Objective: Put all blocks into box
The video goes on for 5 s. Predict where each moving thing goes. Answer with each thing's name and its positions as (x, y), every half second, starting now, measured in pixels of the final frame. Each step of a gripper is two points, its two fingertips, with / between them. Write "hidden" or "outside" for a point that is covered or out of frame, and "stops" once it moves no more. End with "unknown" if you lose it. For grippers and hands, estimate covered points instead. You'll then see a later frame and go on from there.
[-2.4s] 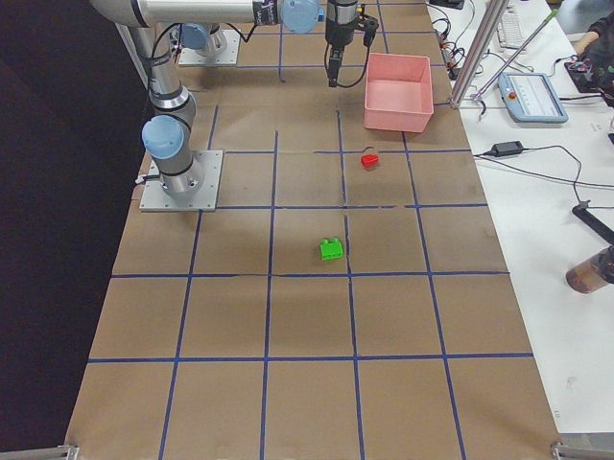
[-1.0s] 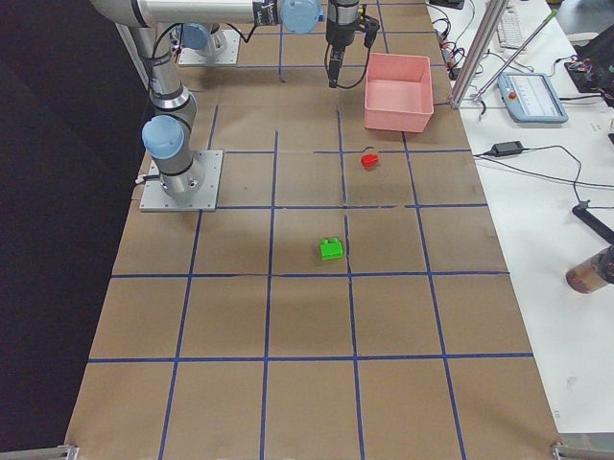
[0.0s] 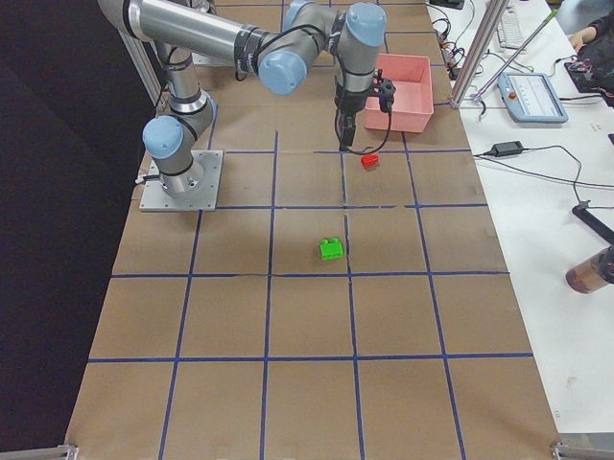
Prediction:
green block: (331, 249) (331, 249) (331, 249) (331, 249) (331, 250) (332, 251) (332, 251) (333, 250) (341, 242) (356, 227) (370, 202)
blue block: hidden hidden (313, 14) (313, 14) (314, 15) (315, 16) (316, 16) (316, 16) (317, 16) (319, 14) (325, 10)
robot's left gripper: outside outside outside outside (316, 1)/(316, 9) (318, 8)/(319, 16) (320, 7)/(321, 16) (320, 9)/(320, 17) (319, 12)/(319, 20) (319, 15)/(319, 21) (326, 9)/(326, 15)
robot's right gripper: (343, 125)/(343, 149) (334, 183)/(338, 211) (333, 219)/(339, 247) (325, 228)/(330, 254) (326, 236)/(330, 261) (327, 239)/(331, 264) (327, 241)/(331, 263) (328, 244)/(331, 260) (332, 243)/(335, 260) (347, 233)/(350, 250) (366, 196)/(370, 213)

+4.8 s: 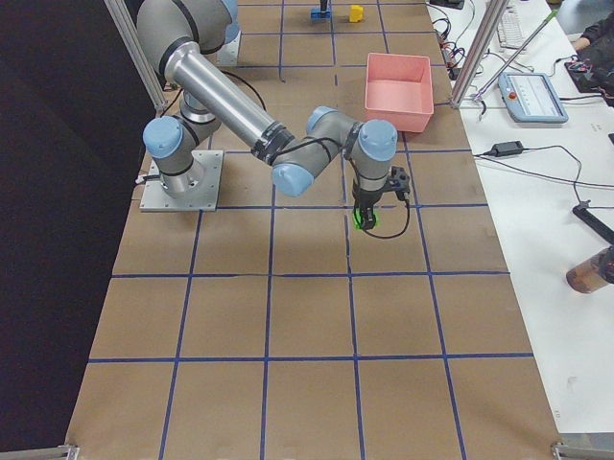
green block: (365, 218) (378, 178) (376, 141) (375, 124) (374, 120) (375, 115) (381, 103) (387, 90) (388, 91) (385, 106) (384, 110)
blue block: (320, 13) (332, 6) hidden hidden hidden (406, 92) stops
robot's left gripper: (322, 13)/(322, 19) (334, 5)/(335, 11) (354, 12)/(358, 17) (386, 36)/(394, 39) (408, 57)/(418, 60) (401, 62)/(416, 66) (393, 42)/(406, 47) (376, 11)/(383, 20) outside outside outside/(352, 4)
robot's right gripper: (358, 214)/(362, 231) (373, 170)/(376, 187) (373, 130)/(372, 146) (372, 112)/(370, 126) (372, 112)/(370, 126) (372, 111)/(370, 125) (379, 101)/(377, 114) (386, 80)/(384, 92) (390, 83)/(388, 94) (392, 80)/(390, 97) (392, 71)/(390, 89)

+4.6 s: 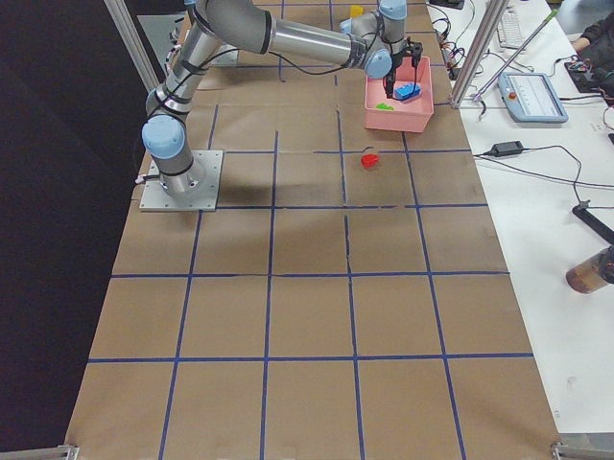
red block: (369, 160) (369, 160) (369, 160) (369, 160) (369, 160) (369, 160) (369, 160) (370, 160) (370, 158) (373, 155) (389, 129)
yellow block: (356, 13) hidden hidden hidden (356, 13) (373, 24) (391, 35) (407, 45) hidden hidden hidden
robot's left gripper: outside outside/(354, 6) (351, 5)/(353, 14) (352, 9)/(353, 15) (355, 8)/(356, 11) (372, 9)/(375, 11) (390, 28)/(395, 30) (402, 49)/(407, 51) (393, 47)/(405, 53) (384, 26)/(393, 36) (375, 10)/(381, 22)
robot's right gripper: (392, 78)/(390, 96) (391, 69)/(388, 87) (386, 79)/(386, 98) (372, 100)/(375, 119) (367, 119)/(374, 138) (371, 136)/(380, 153) (372, 145)/(381, 163) (371, 153)/(377, 169) (373, 159)/(376, 166) (379, 155)/(381, 161) (394, 134)/(396, 140)

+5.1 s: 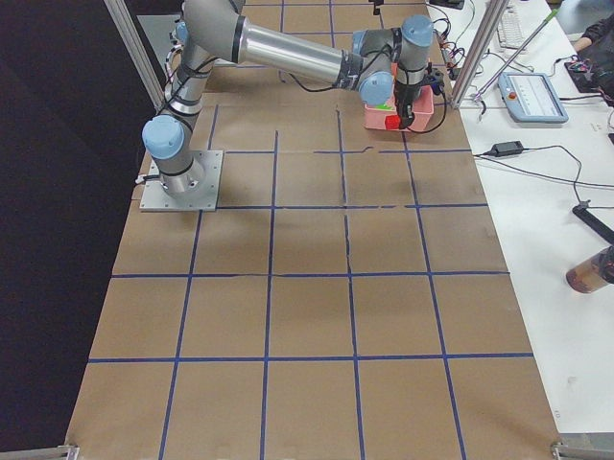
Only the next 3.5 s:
red block: (393, 122) (395, 108) (398, 94) (401, 89) (409, 105) (413, 112) stops
robot's left gripper: (372, 6)/(377, 18) outside outside outside outside stops
robot's right gripper: (398, 125)/(401, 132) (410, 95)/(411, 101) (410, 78)/(409, 84) (405, 88)/(404, 96) (405, 71)/(404, 88) (390, 59)/(390, 76) (357, 57)/(357, 76) (333, 63)/(331, 81)

